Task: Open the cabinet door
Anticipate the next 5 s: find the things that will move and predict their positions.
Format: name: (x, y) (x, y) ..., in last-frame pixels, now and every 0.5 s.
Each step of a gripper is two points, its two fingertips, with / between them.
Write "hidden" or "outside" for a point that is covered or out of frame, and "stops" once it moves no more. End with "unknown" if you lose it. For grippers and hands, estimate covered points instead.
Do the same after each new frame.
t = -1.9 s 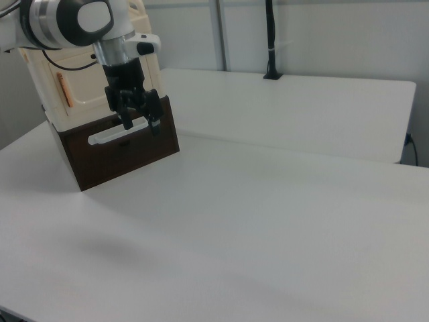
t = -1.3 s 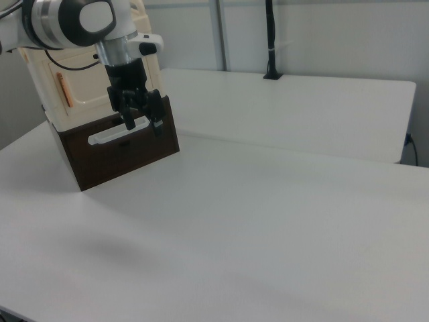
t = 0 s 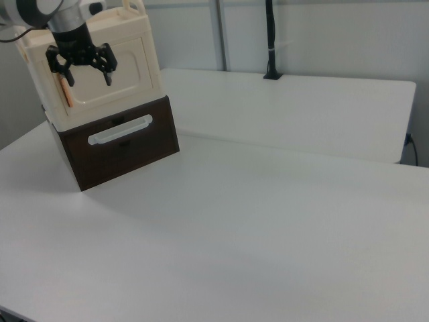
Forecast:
gripper: (108, 84)/(74, 85) (86, 88)/(55, 94) (77, 89)/(57, 96) (75, 85)/(61, 90) (69, 88)/(65, 89) (70, 87)/(57, 91) (68, 89)/(62, 91) (68, 90)/(63, 91) (71, 93)/(66, 94) (91, 101)/(81, 103) (122, 91)/(89, 95)

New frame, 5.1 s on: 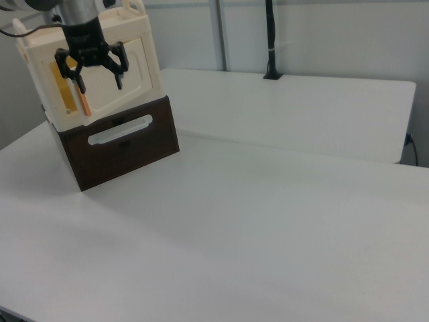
cream cabinet door with orange handle: (111, 80) (111, 80) (111, 80) (120, 78) (152, 73) (180, 69) (170, 74) (160, 78) (167, 75) (176, 71) (178, 70)
gripper: (119, 88)/(86, 92) (76, 58)/(42, 60) (61, 57)/(28, 59) (71, 71)/(39, 73) (130, 76)/(98, 76) (148, 97)/(115, 97) (158, 116)/(126, 115) (146, 110)/(117, 111) (169, 109)/(140, 109) (175, 120)/(144, 119) (158, 131)/(129, 126)

